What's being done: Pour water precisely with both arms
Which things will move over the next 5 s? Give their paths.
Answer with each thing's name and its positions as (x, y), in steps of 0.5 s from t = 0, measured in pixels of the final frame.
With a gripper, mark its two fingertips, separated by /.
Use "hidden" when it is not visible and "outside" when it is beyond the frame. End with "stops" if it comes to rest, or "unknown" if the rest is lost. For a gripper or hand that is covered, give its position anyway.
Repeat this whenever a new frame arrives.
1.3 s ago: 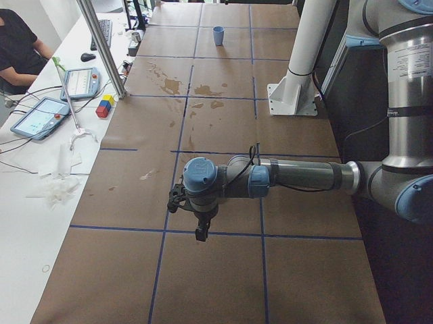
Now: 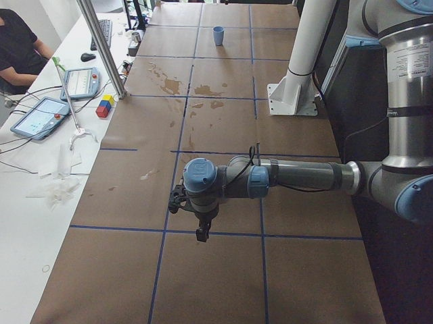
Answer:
robot's left gripper: (206, 237)/(213, 212) (206, 236)/(213, 211) (206, 235)/(213, 211) (203, 225)/(211, 203) (202, 207)/(207, 186) (204, 201)/(207, 182) (207, 199)/(209, 185) (207, 197)/(208, 191) (206, 192)/(206, 191) (199, 173)/(199, 173) (202, 142)/(202, 142)

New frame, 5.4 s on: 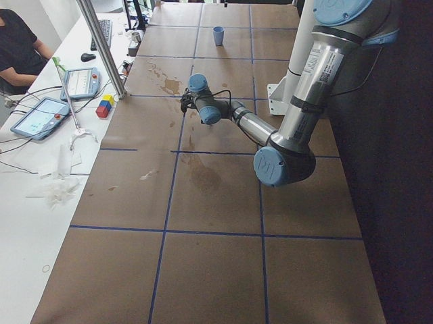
robot's left gripper: (208, 122)/(208, 122) (214, 108)/(214, 108) (216, 101)/(216, 100) (214, 100)/(215, 100) (213, 100)/(213, 99) (213, 101)/(213, 101) (212, 106)/(213, 96) (212, 100)/(214, 88) (215, 99)/(216, 84) (216, 102)/(217, 88) (214, 104)/(215, 89)
robot's right gripper: (225, 8)/(222, 3) (225, 8)/(222, 3) (225, 8)/(222, 4) (226, 9)/(222, 5) (226, 9)/(222, 6) (225, 10)/(220, 7) (224, 11)/(220, 8) (223, 11)/(219, 8) (227, 19)/(223, 15) (230, 25)/(227, 21) (230, 34)/(228, 28)

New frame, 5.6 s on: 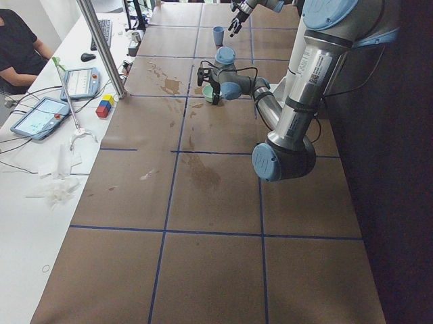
robot's right gripper: (230, 37)/(229, 31) (226, 35)/(225, 28) (225, 34)/(224, 27) (222, 36)/(222, 29) (221, 39)/(221, 31) (221, 41)/(220, 33) (221, 42)/(220, 34) stops

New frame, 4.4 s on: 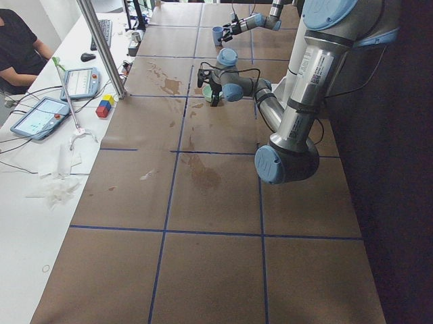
blue cup: (218, 36) (215, 37) (213, 38) (210, 40) (207, 47) (206, 55) (207, 61) (207, 63) (208, 65) (210, 66) (212, 66)
robot's right gripper: (218, 41)/(218, 33) (218, 42)/(217, 33) (216, 41)/(215, 35) (210, 45)/(209, 38) (206, 54)/(204, 46) (203, 63)/(201, 54) (206, 72)/(203, 62) (205, 74)/(202, 62) (205, 75)/(203, 63) (208, 75)/(205, 63) (210, 74)/(207, 63)

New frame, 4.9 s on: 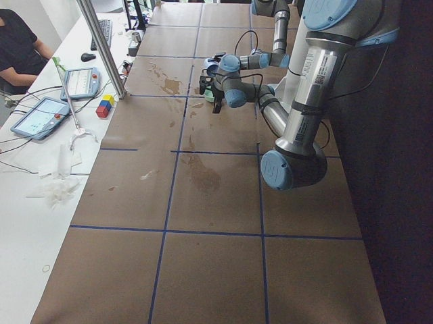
blue cup: (212, 66) (212, 66) (212, 66) (212, 65) (211, 65) (212, 60) (214, 53) (217, 45) (219, 38) (221, 31) (221, 32)
robot's right gripper: (210, 74)/(207, 63) (210, 72)/(207, 64) (209, 72)/(207, 64) (209, 70)/(206, 63) (208, 71)/(205, 60) (208, 69)/(206, 56) (210, 64)/(209, 53) (216, 50)/(214, 43) (220, 37)/(219, 31) (220, 35)/(220, 29) (220, 38)/(219, 32)

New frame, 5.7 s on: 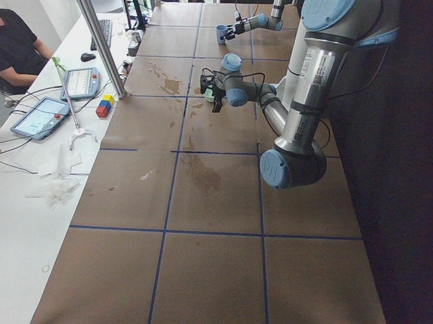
robot's left gripper: (214, 112)/(214, 97) (214, 112)/(214, 97) (214, 111)/(214, 96) (215, 111)/(214, 96) (215, 110)/(215, 96) (220, 107)/(219, 93) (217, 105)/(216, 92) stops
robot's right gripper: (221, 39)/(220, 33) (221, 40)/(220, 32) (222, 38)/(220, 31) (222, 34)/(220, 27) (223, 27)/(221, 21) (219, 23)/(217, 16) (212, 16)/(210, 11) (207, 7)/(205, 1) outside stops

